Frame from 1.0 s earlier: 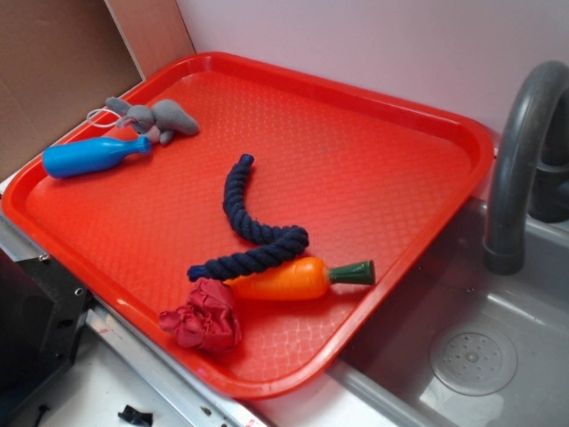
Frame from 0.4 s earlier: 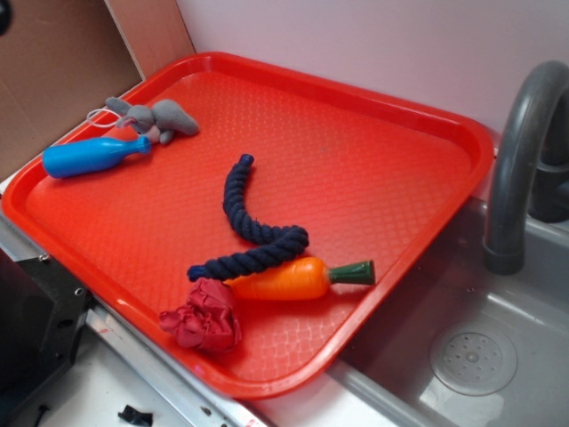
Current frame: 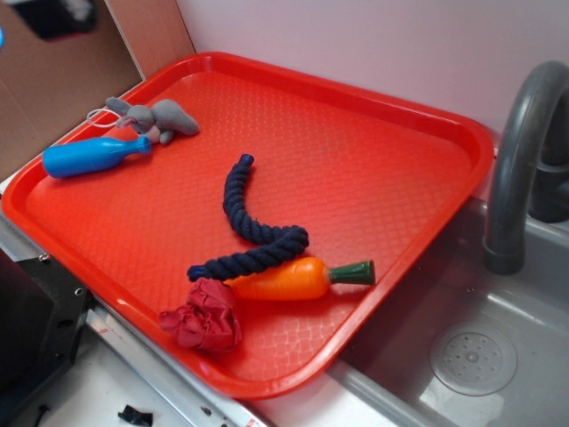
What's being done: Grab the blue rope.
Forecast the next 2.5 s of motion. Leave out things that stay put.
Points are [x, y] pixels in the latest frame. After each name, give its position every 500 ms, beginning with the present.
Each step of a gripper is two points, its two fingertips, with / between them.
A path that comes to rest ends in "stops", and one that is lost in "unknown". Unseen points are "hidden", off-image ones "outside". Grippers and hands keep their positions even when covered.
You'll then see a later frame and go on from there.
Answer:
dark blue rope: [252, 230] [252, 230] [252, 230] [254, 231] [258, 231] [250, 207]
robot's right gripper: [5, 41]/[81, 25] [151, 124]/[225, 98] [209, 190]/[278, 175] [227, 212]/[290, 200] [242, 211]/[275, 206] [224, 170]/[252, 170]

